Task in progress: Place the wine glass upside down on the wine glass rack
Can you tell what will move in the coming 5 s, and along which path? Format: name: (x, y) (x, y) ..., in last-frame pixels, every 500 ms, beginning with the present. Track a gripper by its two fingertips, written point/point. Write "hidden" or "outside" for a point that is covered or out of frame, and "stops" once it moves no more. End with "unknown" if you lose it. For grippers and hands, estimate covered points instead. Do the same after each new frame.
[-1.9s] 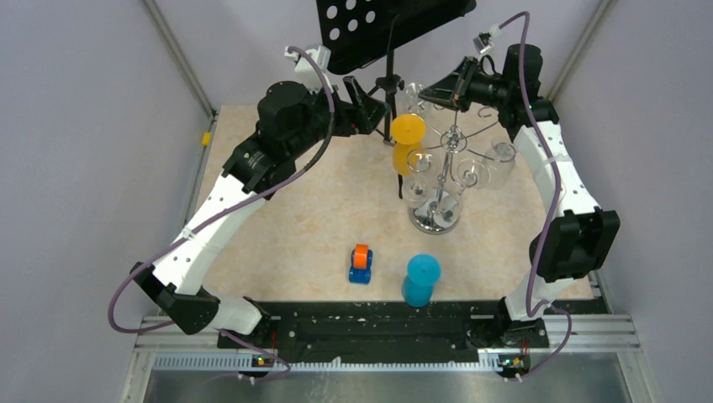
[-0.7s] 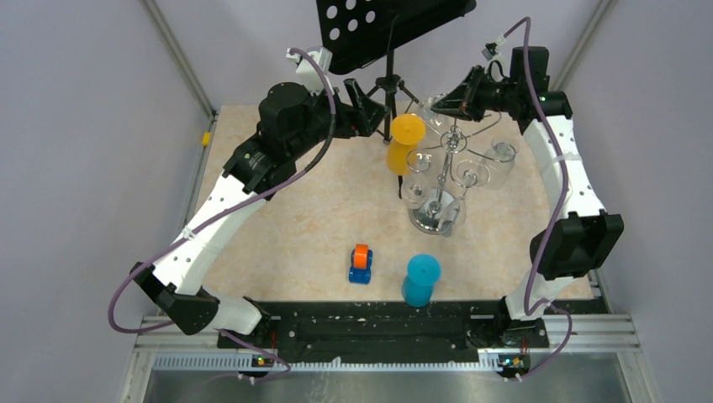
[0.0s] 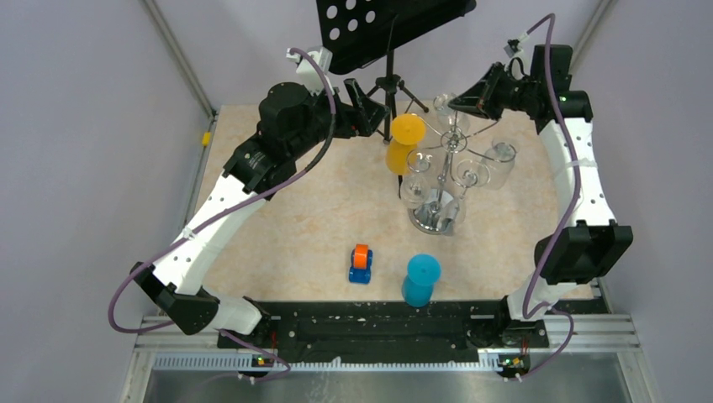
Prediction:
robot's left gripper: (359, 108)/(388, 108) (360, 108)/(388, 108) (360, 108)/(389, 109) (361, 109)/(390, 109) (361, 109)/(391, 109) (358, 108)/(390, 109) (322, 146)/(357, 149) (329, 204)/(359, 203) (365, 243)/(382, 226) (401, 266)/(416, 252) (419, 270)/(422, 266)
robot's right gripper: (451, 105)/(451, 105) (459, 95)/(459, 95) (455, 93)/(455, 93) (451, 101)/(451, 101) (451, 90)/(458, 97) (462, 73)/(480, 84) (490, 102)/(520, 111) (501, 119)/(535, 129) (495, 135)/(525, 145) (490, 139)/(519, 147) (489, 140)/(519, 149)

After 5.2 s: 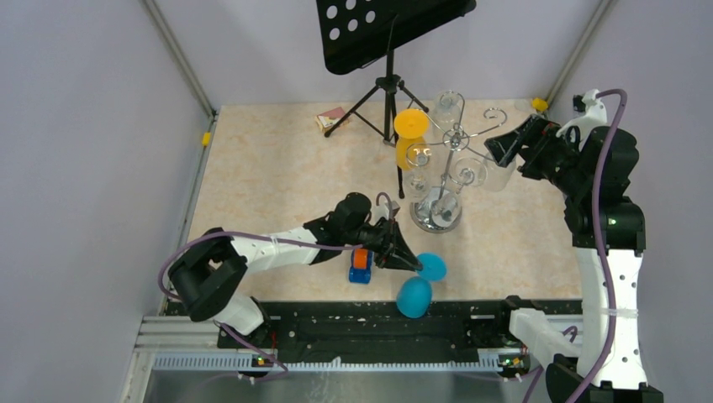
blue wine glass: (420, 286) (411, 248) (401, 211) (354, 109) (394, 97) (400, 89) (401, 91) (404, 77) (447, 53) (487, 39) (487, 63)
robot's left gripper: (422, 267)/(422, 267) (425, 252)/(425, 252) (402, 215)/(402, 215) (358, 133)/(358, 133) (396, 111)/(396, 111) (401, 100)/(401, 100) (400, 99)/(404, 100) (376, 106)/(396, 113) (329, 143)/(360, 148) (311, 191)/(343, 194) (308, 209)/(340, 211)
robot's right gripper: (489, 140)/(518, 148) (488, 130)/(516, 139) (485, 115)/(508, 124) (469, 95)/(478, 102) (453, 87)/(451, 90) (416, 99)/(413, 101) (411, 99)/(411, 99) (416, 84)/(416, 84) (457, 57)/(457, 57) (494, 44)/(494, 44) (489, 63)/(489, 63)

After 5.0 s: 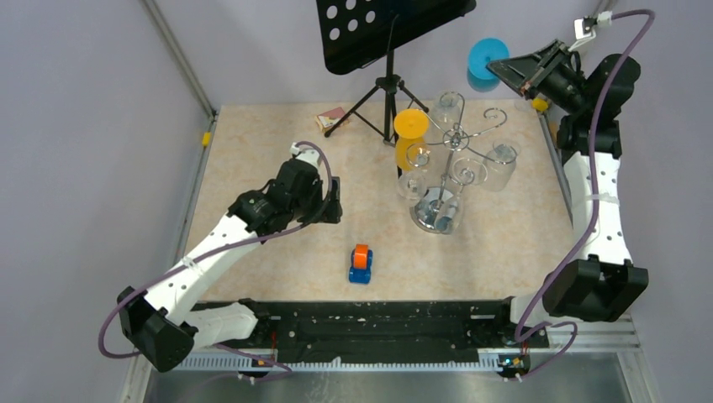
blue wine glass: (487, 65) (478, 98) (478, 105) (477, 117) (481, 125) (491, 124) (501, 120) (497, 118) (490, 124) (482, 131) (483, 131)
robot's left gripper: (309, 209)/(340, 211) (314, 205)/(345, 208) (317, 196)/(349, 199) (318, 191)/(350, 195) (320, 187)/(352, 190) (324, 178)/(356, 180) (328, 177)/(359, 179) (329, 178)/(360, 179) (330, 178)/(361, 180) (334, 174)/(365, 175) (330, 171)/(361, 170)
robot's right gripper: (489, 65)/(489, 65) (479, 93)/(479, 93) (479, 101)/(479, 101) (478, 112)/(478, 112) (478, 120)/(478, 120) (493, 119)/(493, 119) (498, 112)/(498, 112) (494, 110)/(494, 110) (494, 107)/(499, 113) (499, 94)/(518, 109) (511, 93)/(537, 109)

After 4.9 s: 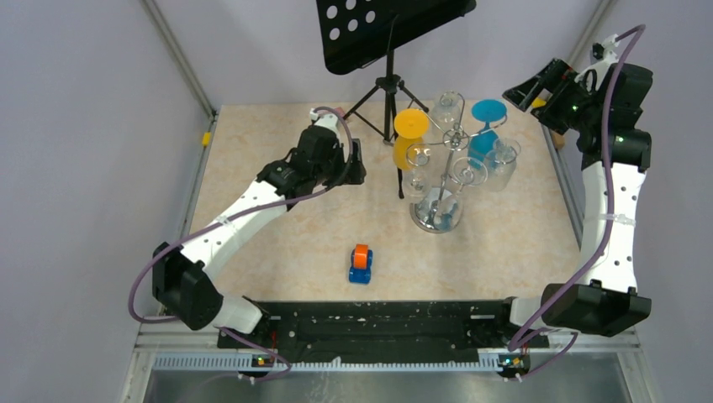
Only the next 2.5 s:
robot's left gripper: (333, 171)/(363, 171) (308, 174)/(339, 169) (288, 183)/(320, 178) (265, 204)/(296, 198) (250, 204)/(279, 201) (236, 193)/(265, 186)
robot's right gripper: (506, 93)/(531, 109) (530, 128)/(560, 147) (528, 193)/(555, 214) (512, 205)/(541, 221) (501, 199)/(530, 211) (489, 194)/(519, 202)

